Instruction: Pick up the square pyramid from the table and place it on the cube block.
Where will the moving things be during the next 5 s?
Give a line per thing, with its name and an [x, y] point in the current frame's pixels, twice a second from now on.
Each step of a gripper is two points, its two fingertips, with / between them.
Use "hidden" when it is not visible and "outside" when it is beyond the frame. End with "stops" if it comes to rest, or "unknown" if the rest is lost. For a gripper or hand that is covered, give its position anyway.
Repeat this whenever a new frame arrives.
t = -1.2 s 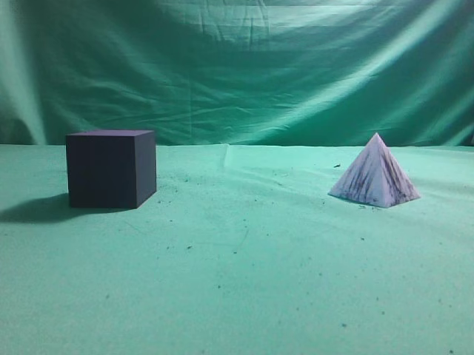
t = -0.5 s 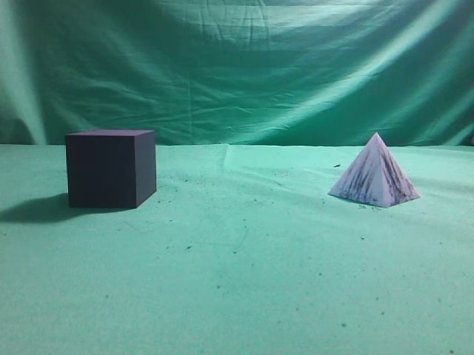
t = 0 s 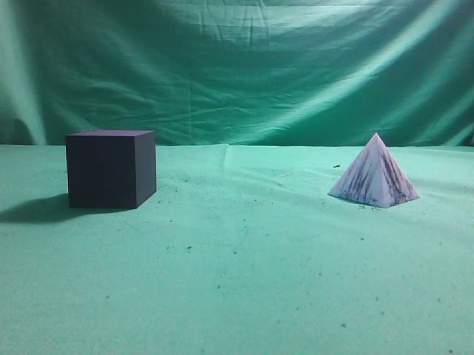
marbled white square pyramid: [375, 177] [375, 177] [375, 177] [375, 177] [375, 177] [380, 163] [372, 120] [281, 10] [202, 54] [124, 98] [108, 106]
black two-finger gripper: outside outside [378, 95]/[454, 99] [360, 144]/[430, 143] [350, 192]/[409, 183] [361, 187]/[409, 175] [357, 141]/[395, 128] [263, 18]/[296, 11] [183, 65]/[221, 58] [103, 111]/[146, 106] [70, 29]/[133, 32]

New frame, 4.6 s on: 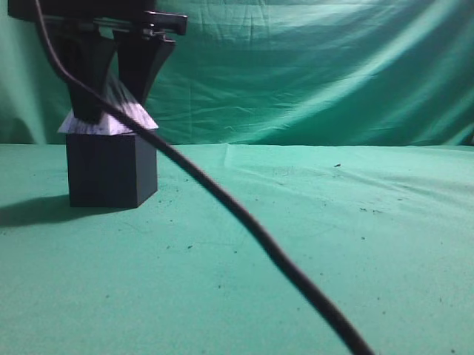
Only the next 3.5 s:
black two-finger gripper: [87, 121]/[131, 115] [66, 6]/[133, 12] outside outside outside outside outside outside

